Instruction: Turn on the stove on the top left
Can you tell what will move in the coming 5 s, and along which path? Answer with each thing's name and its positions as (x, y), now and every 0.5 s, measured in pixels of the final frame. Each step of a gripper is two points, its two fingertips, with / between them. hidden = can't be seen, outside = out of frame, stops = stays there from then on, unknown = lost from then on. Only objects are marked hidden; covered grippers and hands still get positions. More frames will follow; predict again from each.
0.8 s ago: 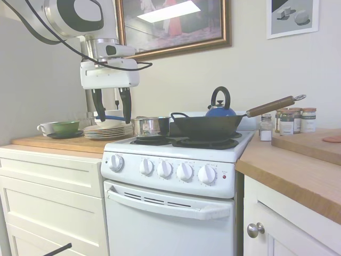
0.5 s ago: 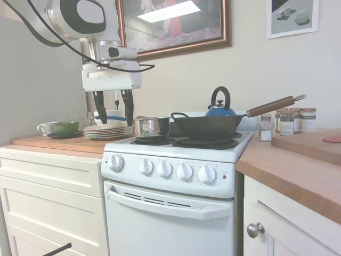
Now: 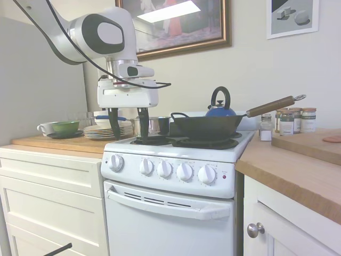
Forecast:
gripper: (143, 140)/(121, 138) (153, 148)/(135, 147) (154, 151)/(145, 150) (154, 155)/(153, 155) (158, 158)/(158, 158) (166, 160)/(166, 160) (167, 164)/(167, 164) (165, 164)/(165, 164) (162, 162)/(162, 162) (160, 161)/(160, 161) (158, 162)/(158, 162)

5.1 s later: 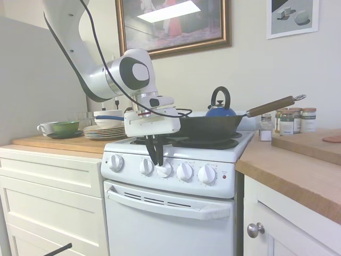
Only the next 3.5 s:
gripper: (158, 162)/(158, 162) (157, 163)/(157, 163) (156, 169)/(156, 169) (157, 176)/(157, 176) (155, 174)/(155, 174) (142, 161)/(142, 161) (139, 154)/(136, 153) (142, 147)/(131, 146)

